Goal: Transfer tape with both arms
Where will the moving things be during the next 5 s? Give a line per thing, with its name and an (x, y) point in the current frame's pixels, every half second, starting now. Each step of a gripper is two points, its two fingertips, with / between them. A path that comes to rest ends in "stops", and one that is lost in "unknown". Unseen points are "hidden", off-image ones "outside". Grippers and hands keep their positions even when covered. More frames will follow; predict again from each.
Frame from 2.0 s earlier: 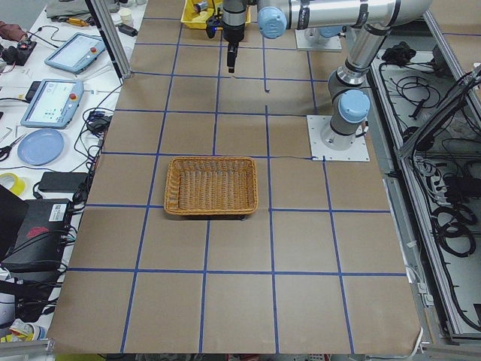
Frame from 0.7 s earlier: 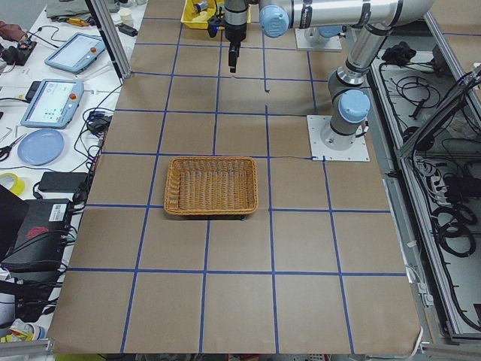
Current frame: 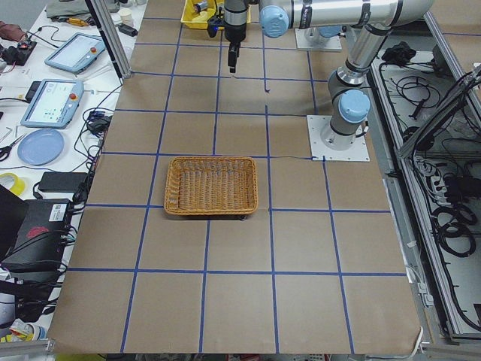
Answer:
yellow tape roll: hidden hidden hidden hidden hidden hidden hidden hidden hidden (198, 20) (199, 49)
robot's right gripper: outside outside outside outside outside (222, 7)/(216, 1) (221, 11)/(219, 8) (217, 4)/(216, 2) outside (191, 24)/(190, 22) (193, 57)/(193, 55)

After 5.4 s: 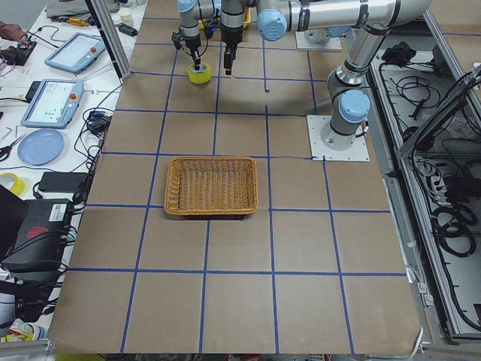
yellow tape roll: (199, 73) (199, 75) (199, 75) (199, 75) (199, 75) (199, 73) (198, 69) (198, 79) (198, 109) (198, 138) (208, 165)
robot's left gripper: (229, 75)/(233, 61) (223, 77)/(227, 63) (218, 75)/(220, 59) (199, 75)/(201, 58) (198, 79)/(199, 63) (199, 87)/(201, 72) (200, 82)/(200, 77) (192, 72)/(192, 68) (180, 88)/(181, 84) (188, 144)/(190, 140) (206, 184)/(207, 179)
robot's right gripper: (199, 69)/(198, 67) (198, 70)/(197, 65) (202, 41)/(199, 31) (223, 6)/outside (233, 1)/outside outside stops

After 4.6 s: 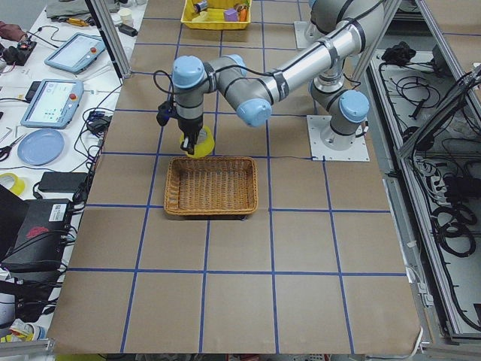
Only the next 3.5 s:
yellow tape roll: (198, 142) (210, 169) (213, 177) (215, 182) (217, 187) stops
robot's left gripper: (192, 154)/(194, 149) (207, 185)/(208, 180) (209, 192)/(211, 182) (208, 191)/(212, 170) (206, 143)/(207, 124) (208, 85)/(208, 71) (214, 59)/(216, 44) (217, 57)/(219, 42)

